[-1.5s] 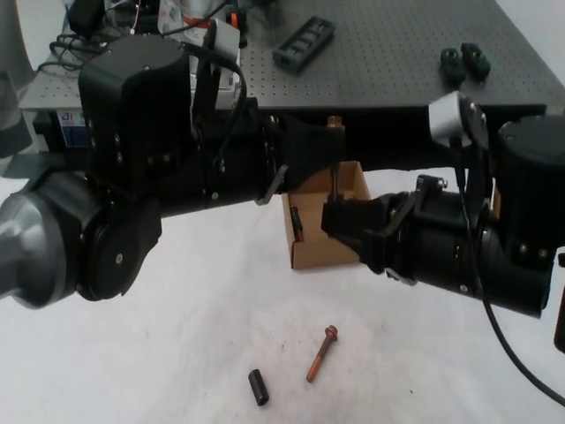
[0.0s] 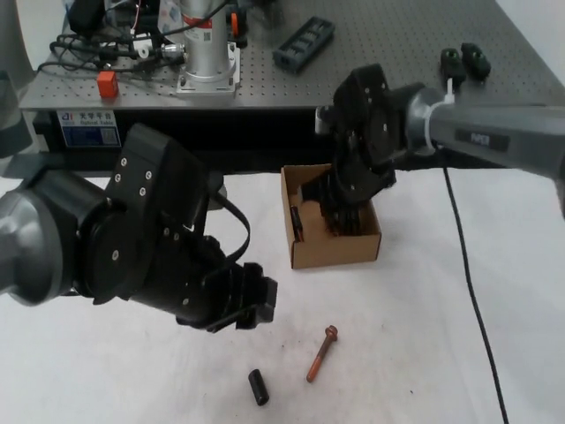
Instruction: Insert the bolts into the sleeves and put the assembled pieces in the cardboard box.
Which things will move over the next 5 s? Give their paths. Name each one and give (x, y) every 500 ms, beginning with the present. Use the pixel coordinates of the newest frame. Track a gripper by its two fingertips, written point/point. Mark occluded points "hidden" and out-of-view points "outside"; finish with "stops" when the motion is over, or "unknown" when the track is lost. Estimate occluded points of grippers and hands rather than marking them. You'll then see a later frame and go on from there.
copper-colored bolt: (322, 353) (322, 353) (322, 353) (319, 353) (323, 331) (381, 312) (443, 295) (469, 283) (478, 280) (478, 280) (441, 235)
black sleeve: (259, 387) (259, 387) (259, 387) (259, 387) (259, 387) hidden hidden (308, 359) (312, 358) (313, 358) hidden
left gripper: (247, 326)/(264, 316) (226, 322)/(239, 311) (204, 319)/(215, 307) (191, 355)/(204, 343) (214, 377)/(232, 364) (236, 396)/(267, 385) (252, 413)/(294, 400) (280, 383)/(320, 361) (301, 368)/(334, 348) (307, 371)/(325, 362) (306, 319)/(317, 309)
right gripper: (338, 231)/(355, 230) (326, 291)/(349, 293) (314, 350)/(344, 357) (313, 357)/(330, 361) (317, 336)/(330, 339) (374, 316)/(386, 314) (435, 297)/(446, 289) (459, 283)/(469, 275) (468, 279)/(478, 271) (467, 278)/(478, 270) (432, 235)/(438, 227)

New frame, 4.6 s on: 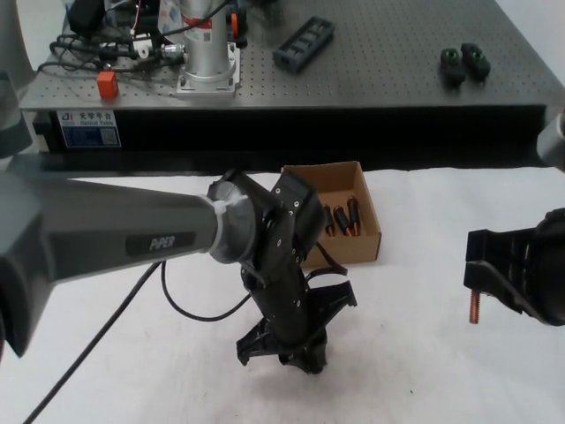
copper-colored bolt: (478, 280) (432, 223) (377, 120) (367, 153) (357, 187) (309, 162) (303, 183) (310, 217) (311, 224) stops
black sleeve: (313, 358) hidden (345, 241) (348, 250) (350, 259) (307, 172) (302, 178) (309, 213) (310, 221) stops
left gripper: (308, 371)/(322, 364) (305, 306)/(316, 295) (356, 251)/(350, 235) (357, 261)/(352, 245) (359, 271)/(354, 254) (316, 185)/(312, 170) (305, 186)/(307, 177) (305, 216)/(315, 213) (294, 169)/(306, 167) (281, 102)/(292, 101) (166, 246)/(174, 236)
right gripper: (467, 278)/(478, 270) (424, 224)/(428, 216) (369, 118)/(373, 124) (360, 157)/(364, 157) (351, 195)/(354, 190) (413, 156)/(417, 159) (451, 212)/(455, 219) (479, 297)/(482, 306) (482, 311)/(486, 319) (479, 307)/(484, 314) (469, 361)/(473, 366)

